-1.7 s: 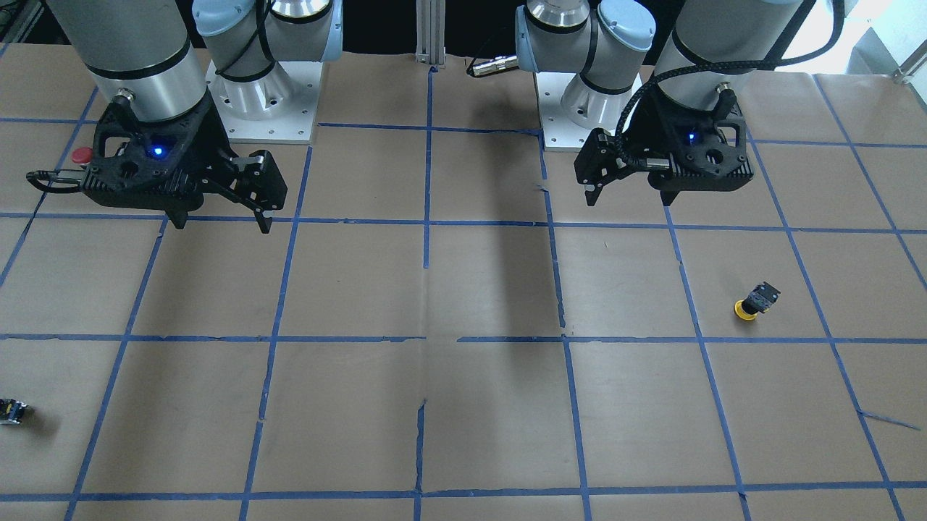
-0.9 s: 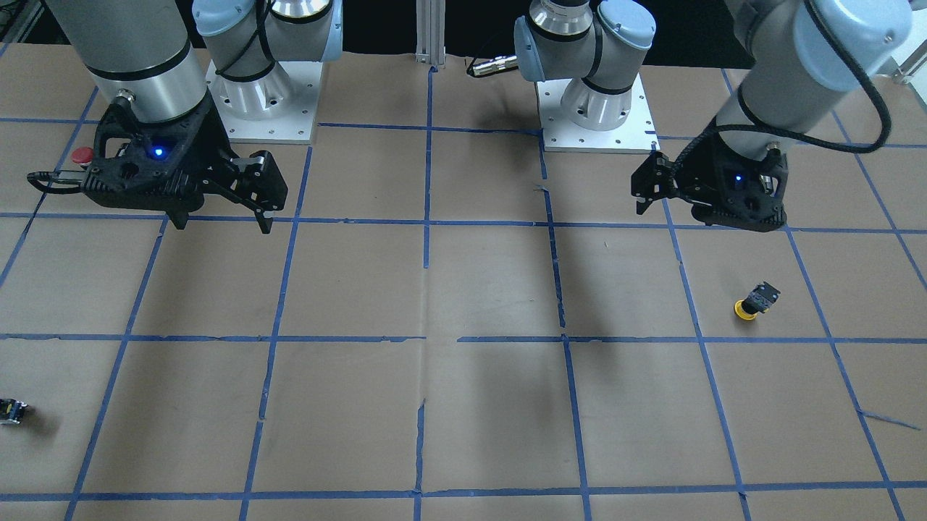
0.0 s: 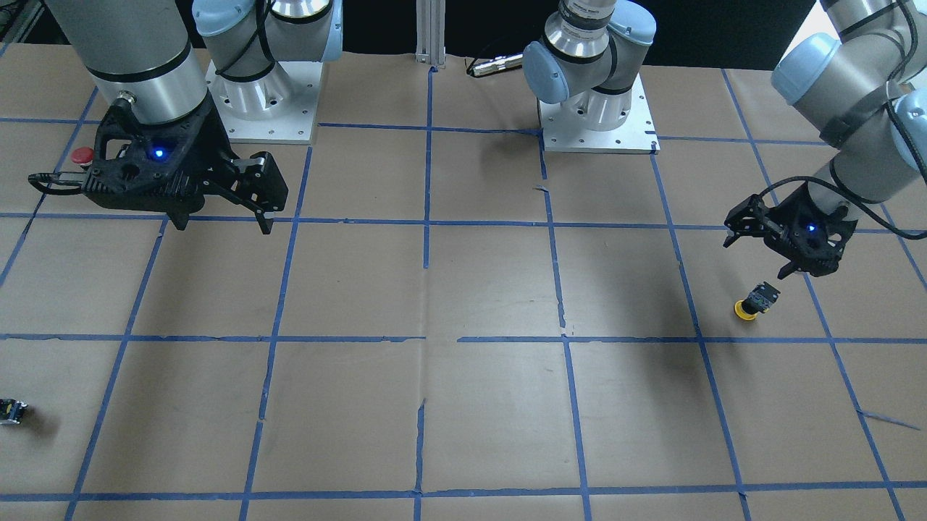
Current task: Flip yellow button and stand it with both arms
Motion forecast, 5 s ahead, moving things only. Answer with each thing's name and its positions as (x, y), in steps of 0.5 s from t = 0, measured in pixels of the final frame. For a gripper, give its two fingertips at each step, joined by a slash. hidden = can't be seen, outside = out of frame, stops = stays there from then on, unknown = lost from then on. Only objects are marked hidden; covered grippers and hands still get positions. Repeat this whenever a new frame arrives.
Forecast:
yellow push button: (756, 301) (756, 301) (757, 301) (758, 301) (720, 285) (648, 254) (575, 224) (509, 185) (443, 146) (404, 116) (397, 110)
robot's left gripper: (777, 275)/(728, 246) (798, 311)/(751, 280) (781, 311)/(741, 283) (773, 304)/(751, 288) (761, 294)/(742, 280) (646, 260)/(631, 243) (547, 204)/(540, 183) (471, 166)/(470, 140) (433, 142)/(435, 114) (412, 123)/(413, 93) (403, 113)/(404, 84)
robot's right gripper: (265, 226)/(189, 222) (265, 226)/(189, 223) (266, 226)/(190, 223) (266, 226)/(190, 223) (268, 226)/(193, 223) (247, 233)/(174, 228) (210, 229)/(158, 224) (247, 170)/(222, 167) (312, 107)/(300, 104) (362, 113)/(347, 114) (407, 110)/(383, 110)

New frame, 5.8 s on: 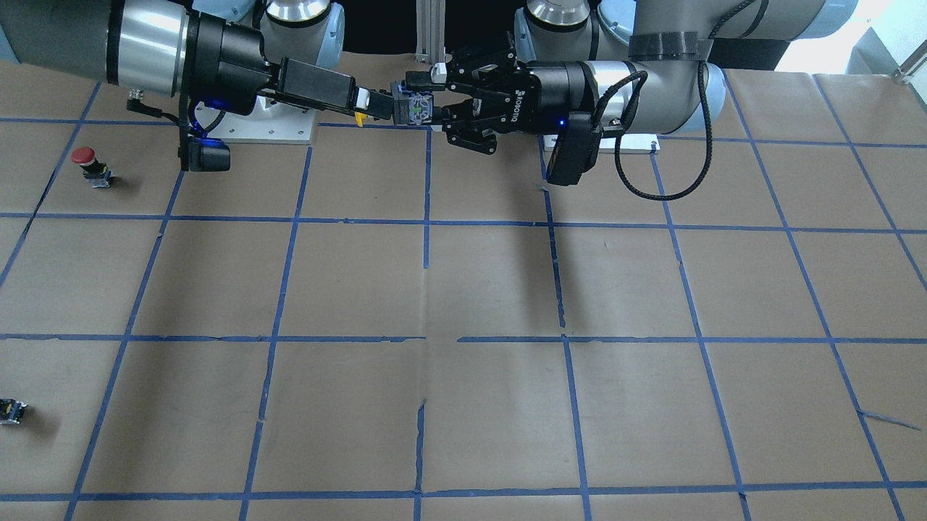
yellow push button: (394, 107) (393, 101) (392, 96) (390, 93) (350, 115) (281, 151) (211, 186) (150, 203) (94, 210) (68, 226) (59, 246)
robot's left gripper: (403, 112)/(403, 82) (403, 109)/(403, 79) (402, 101)/(402, 70) (410, 117)/(411, 55) (447, 132)/(442, 71) (518, 175)/(501, 131) (556, 214)/(521, 182) (596, 239)/(542, 221) (637, 208)/(571, 203) (652, 192)/(584, 193) (658, 196)/(590, 198)
robot's right gripper: (384, 106)/(359, 105) (385, 102)/(363, 102) (384, 104)/(372, 105) (383, 101)/(371, 102) (343, 122)/(326, 127) (269, 154)/(242, 164) (221, 196)/(192, 209) (153, 206)/(125, 221) (94, 213)/(70, 231) (72, 231)/(57, 251) (59, 246)/(53, 265)

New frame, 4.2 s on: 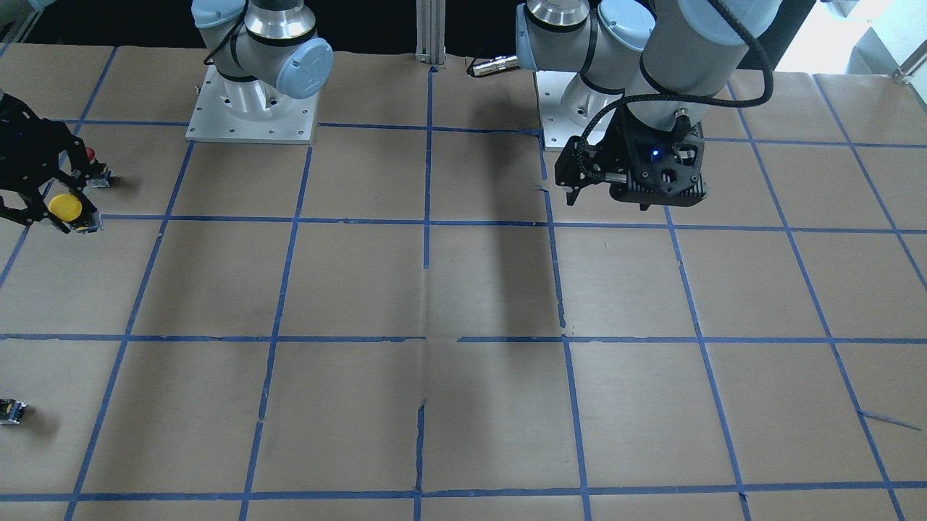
yellow push button: (74, 213) (65, 233) (56, 253) (52, 266) stops
robot's left gripper: (645, 196)/(577, 195) (656, 195)/(588, 197) (658, 195)/(590, 196) (658, 192)/(589, 194) (659, 191)/(591, 193) (658, 189)/(589, 191) (657, 189)/(588, 191) (658, 190)/(590, 192) (658, 190)/(590, 192) (663, 176)/(593, 178) (662, 174)/(592, 176)
robot's right gripper: (86, 216)/(65, 235) (68, 239)/(57, 259) (56, 250)/(51, 268) (61, 260)/(56, 276) (61, 261)/(56, 277) (63, 257)/(57, 278) (37, 248)/(19, 282) outside outside (153, 209)/(106, 261) (243, 195)/(180, 232)

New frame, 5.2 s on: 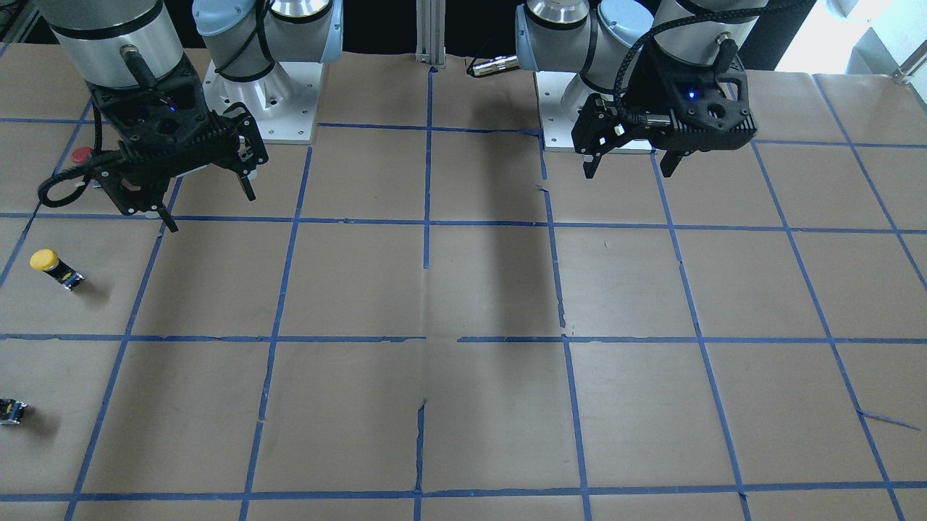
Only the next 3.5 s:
robot's right gripper: (247, 195)/(178, 224) (249, 195)/(169, 204) (250, 194)/(167, 195) (250, 196)/(167, 197) (250, 197)/(168, 198) (250, 201)/(167, 202) (252, 232)/(172, 233) (249, 260)/(168, 262)

